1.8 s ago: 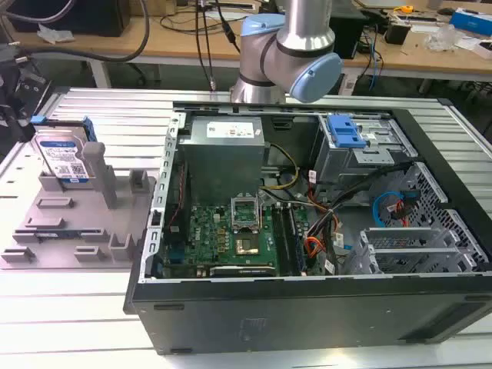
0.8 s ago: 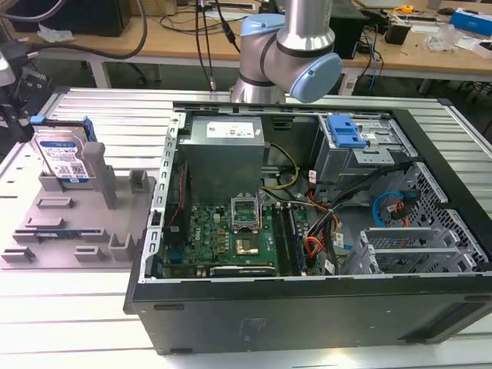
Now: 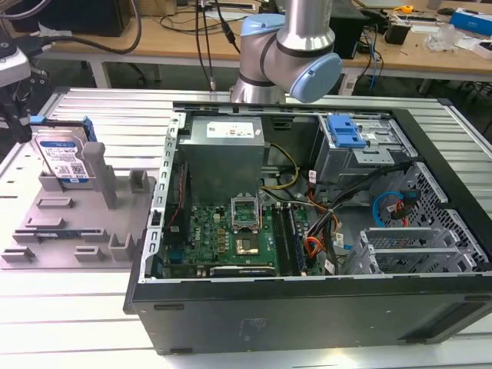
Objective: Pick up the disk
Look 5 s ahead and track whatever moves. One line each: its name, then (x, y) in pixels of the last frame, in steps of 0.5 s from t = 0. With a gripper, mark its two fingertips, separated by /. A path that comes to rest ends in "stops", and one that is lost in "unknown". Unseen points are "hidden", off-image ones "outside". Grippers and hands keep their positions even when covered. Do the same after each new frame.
robot gripper: (25, 141)/(2, 128) (31, 138)/(2, 133) (36, 136)/(2, 137) (40, 135)/(2, 142) (40, 135)/(5, 146) (39, 134)/(9, 149) (39, 134)/(13, 152) (38, 134)/(16, 153) (40, 134)/(20, 154) (42, 134)/(25, 154) (49, 121)/(32, 140)

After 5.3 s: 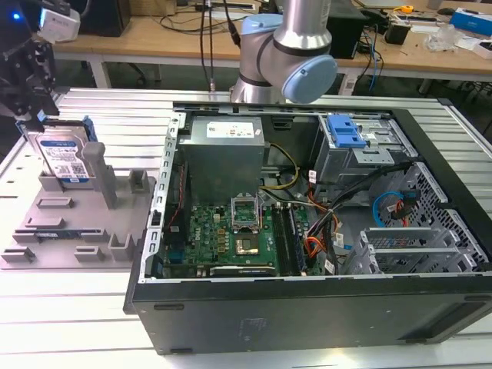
robot gripper: (54, 114)/(37, 131) (54, 108)/(37, 125) (54, 105)/(37, 122) (51, 105)/(35, 121) (45, 105)/(29, 122) (36, 106)/(22, 122) (37, 107)/(22, 124) (42, 111)/(27, 128) (44, 114)/(30, 132) (46, 117)/(31, 135) (48, 119)/(35, 137)

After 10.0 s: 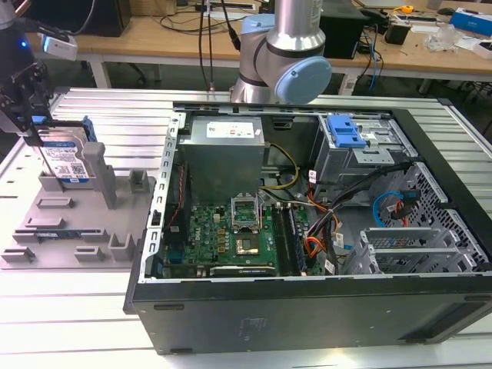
hard disk in blue caddy: (64, 153) (64, 153) (64, 153) (64, 153) (64, 153) (63, 152) (61, 148) (56, 136) (50, 121) (42, 101) (33, 82)
robot gripper: (48, 128)/(35, 146) (47, 130)/(36, 146) (46, 133)/(37, 145) (44, 136)/(38, 145) (43, 138)/(39, 145) (42, 137)/(38, 143) (40, 132)/(36, 138) (33, 119)/(29, 125) (29, 111)/(25, 117) outside outside

